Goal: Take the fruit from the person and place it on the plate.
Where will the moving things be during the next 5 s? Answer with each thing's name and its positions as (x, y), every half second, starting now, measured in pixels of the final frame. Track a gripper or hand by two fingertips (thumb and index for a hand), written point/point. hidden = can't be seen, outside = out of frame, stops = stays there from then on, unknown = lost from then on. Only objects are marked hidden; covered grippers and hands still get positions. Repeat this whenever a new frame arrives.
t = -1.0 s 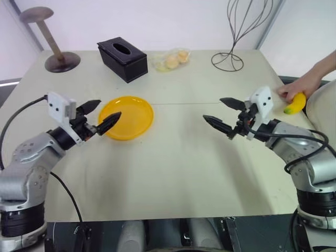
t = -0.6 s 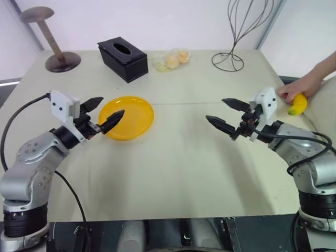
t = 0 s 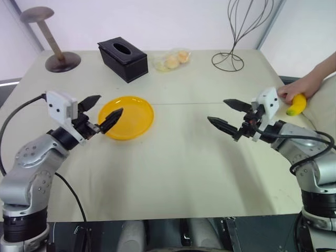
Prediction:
yellow banana: (298, 104) (249, 86) (180, 68) (179, 71) (178, 73) (177, 71) (178, 72) (180, 75) (159, 88) (123, 112) (126, 117)
left gripper: (101, 96)/(123, 108) (99, 95)/(122, 108) (93, 94)/(117, 106) (93, 91)/(117, 103) (92, 89)/(117, 101) (91, 89)/(116, 101) (89, 91)/(114, 103) (88, 91)/(114, 102) (72, 92)/(100, 101) (53, 102)/(85, 109) (44, 108)/(77, 114)
right gripper: (223, 101)/(207, 117) (223, 102)/(208, 118) (224, 102)/(208, 118) (205, 88)/(202, 107) (190, 75)/(196, 96) (177, 55)/(183, 82) (168, 62)/(175, 86) (175, 67)/(180, 81) (151, 83)/(158, 93) (115, 107)/(123, 115) (116, 115)/(124, 122)
hand on the left: (288, 103)/(278, 94) (272, 89)/(256, 81) (202, 83)/(187, 65) (203, 81)/(186, 67) (204, 79)/(185, 68) (202, 75)/(185, 65) (205, 75)/(188, 65) (206, 69)/(184, 62) (283, 98)/(257, 82) (288, 99)/(258, 81) (288, 97)/(257, 81)
hand on the right: outside outside outside outside (331, 216)/(334, 223) (331, 216)/(334, 224) (331, 217)/(334, 224) (331, 216)/(334, 224) (328, 213)/(332, 219) (325, 210)/(330, 215) (324, 209)/(329, 214)

